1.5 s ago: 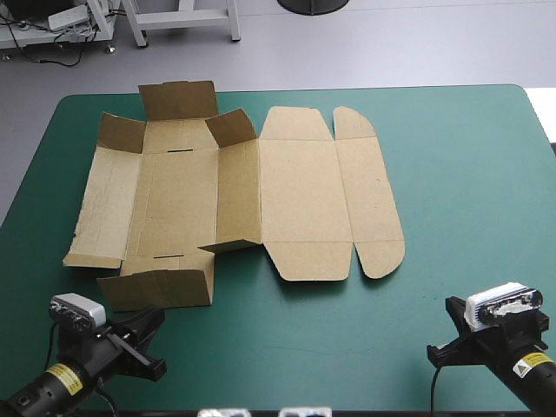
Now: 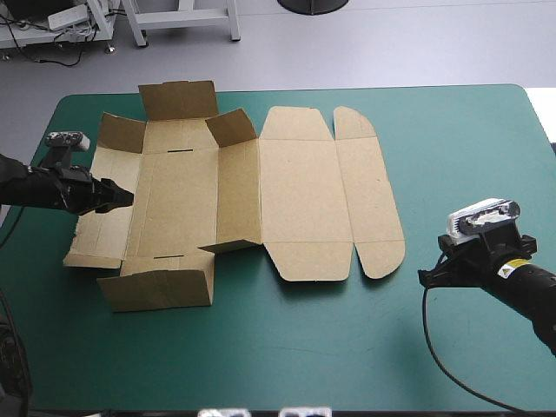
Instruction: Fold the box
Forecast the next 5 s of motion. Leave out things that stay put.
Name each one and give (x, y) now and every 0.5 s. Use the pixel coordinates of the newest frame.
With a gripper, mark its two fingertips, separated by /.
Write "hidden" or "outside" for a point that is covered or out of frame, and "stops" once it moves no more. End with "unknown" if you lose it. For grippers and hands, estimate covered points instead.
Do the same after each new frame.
brown cardboard box: (236, 195) (236, 195) (236, 195) (237, 195) (240, 195) (264, 182) (298, 163) (312, 222) (286, 262) (266, 295) (269, 296)
left gripper: (133, 195)/(132, 203) (110, 203)/(109, 211) (88, 211)/(88, 218) (107, 211)/(109, 211) (122, 211)/(125, 207) (144, 178)/(148, 171) (175, 129)/(180, 117) (223, 139)/(227, 133) (234, 167)/(235, 169) (246, 190)/(245, 199) (254, 193)/(254, 203)
right gripper: (439, 240)/(444, 235) (438, 241)/(443, 237) (438, 242)/(443, 238) (438, 242)/(443, 238) (437, 241)/(442, 237) (436, 237)/(442, 232) (438, 230)/(443, 226) (461, 182)/(467, 177) (460, 183)/(466, 178) (454, 187)/(460, 181) (428, 175)/(433, 170)

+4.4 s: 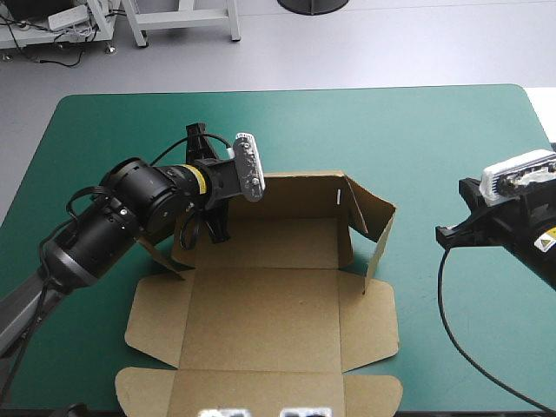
left gripper: (242, 189)/(242, 198) (254, 193)/(253, 203) (256, 191)/(256, 200) (258, 186)/(258, 195) (257, 188)/(257, 198) (255, 193)/(255, 202) (253, 199)/(253, 208) (253, 199)/(253, 208) (253, 199)/(253, 208) (254, 196)/(254, 205) (255, 194)/(255, 204)
right gripper: (460, 184)/(466, 179) (433, 181)/(437, 176) (403, 166)/(407, 162) (378, 175)/(381, 171) (374, 191)/(376, 186) (368, 216)/(369, 211) (367, 232)/(369, 226) (359, 237)/(359, 231) (343, 256)/(343, 250) (338, 249)/(339, 244) (337, 240)/(338, 234)

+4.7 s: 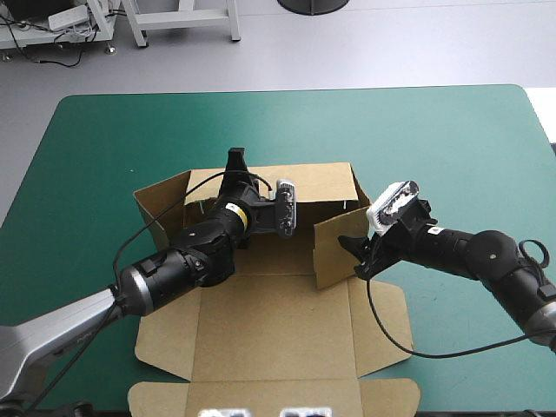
brown cardboard box: (271, 294) (272, 294) (270, 295) (268, 296) (276, 300) (287, 304) (296, 300) (305, 295) (314, 290) (321, 287) (326, 293)
left gripper: (255, 194)/(255, 203) (256, 194)/(256, 204) (252, 197)/(252, 206) (248, 199)/(248, 208) (253, 207)/(259, 229) (260, 216)/(272, 252) (192, 193)/(211, 220) (117, 167)/(143, 182) (53, 145)/(85, 151) (56, 147)/(89, 152) (65, 148)/(96, 153)
right gripper: (339, 242)/(340, 236) (336, 239)/(337, 233) (326, 234)/(329, 226) (333, 218)/(342, 211) (334, 215)/(343, 209) (334, 214)/(342, 209) (350, 209)/(357, 205) (367, 204)/(374, 200) (379, 197)/(386, 193) (366, 180)/(372, 178) (353, 181)/(359, 178)

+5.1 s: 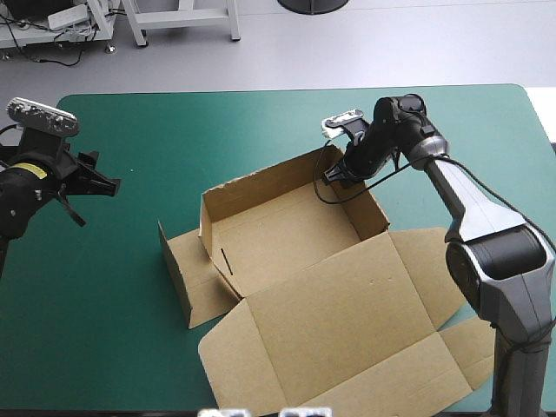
brown cardboard box: (327, 294) (327, 295) (327, 296) (329, 274) (335, 280) (340, 283) (336, 244) (331, 235) (326, 227) (324, 228) (322, 231)
left gripper: (67, 148)/(97, 153) (67, 147)/(97, 153) (67, 147)/(97, 152) (72, 144)/(100, 150) (81, 141)/(108, 149) (105, 158)/(123, 160) (128, 165)/(133, 169) (149, 170)/(149, 178) (178, 166)/(178, 172) (193, 162)/(193, 168) (205, 158)/(205, 165)
right gripper: (351, 181)/(357, 178) (355, 190)/(361, 188) (360, 200)/(366, 198) (383, 189)/(389, 186) (401, 204)/(408, 201) (401, 207)/(407, 204) (411, 169)/(418, 166) (411, 159)/(418, 156) (408, 153)/(415, 150) (399, 150)/(406, 148) (389, 148)/(396, 146)

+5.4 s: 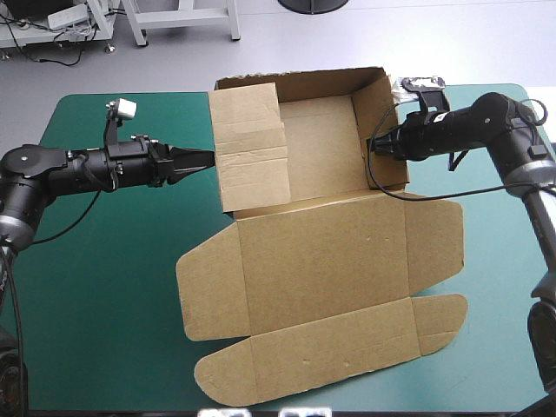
brown cardboard box: (321, 233) (311, 232) (294, 237) (290, 245) (286, 255) (291, 286) (296, 297) (292, 298) stops
left gripper: (215, 155)/(215, 162) (216, 154)/(216, 162) (218, 161)/(218, 169) (210, 164)/(213, 170) (203, 169)/(208, 175) (206, 202)/(211, 205) (217, 215)/(222, 217) (215, 215)/(221, 218) (201, 212)/(224, 220) (176, 163)/(213, 178) (64, 181)/(120, 198)
right gripper: (381, 147)/(388, 144) (371, 147)/(378, 145) (354, 155)/(361, 152) (350, 159)/(357, 156) (347, 165)/(354, 163) (354, 201)/(361, 198) (359, 215)/(366, 214) (355, 220)/(366, 218) (342, 226)/(372, 222) (346, 200)/(375, 193) (361, 182)/(379, 176)

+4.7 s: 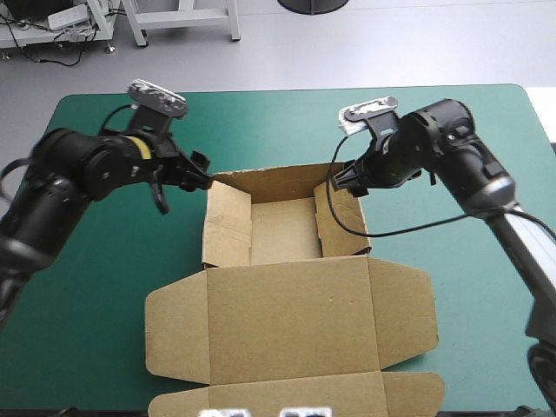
brown cardboard box: (292, 301) (292, 301) (292, 301) (293, 300) (305, 298) (386, 280) (431, 276) (471, 273) stops
left gripper: (168, 142)/(208, 160) (28, 199)/(89, 216) (54, 261)/(106, 277) (68, 270)/(117, 286) (71, 271)/(119, 287) (73, 272)/(116, 286) (69, 271)/(113, 285) (65, 271)/(109, 284) (64, 268)/(109, 280) (67, 264)/(111, 277) (72, 259)/(116, 272)
right gripper: (349, 189)/(376, 180) (365, 182)/(380, 177) (345, 216)/(369, 212) (342, 224)/(368, 217) (357, 215)/(365, 212) (418, 184)/(425, 182) (478, 188)/(494, 188) (529, 186)/(551, 188) (476, 134)/(498, 131) (449, 163)/(479, 157) (437, 240)/(475, 226)

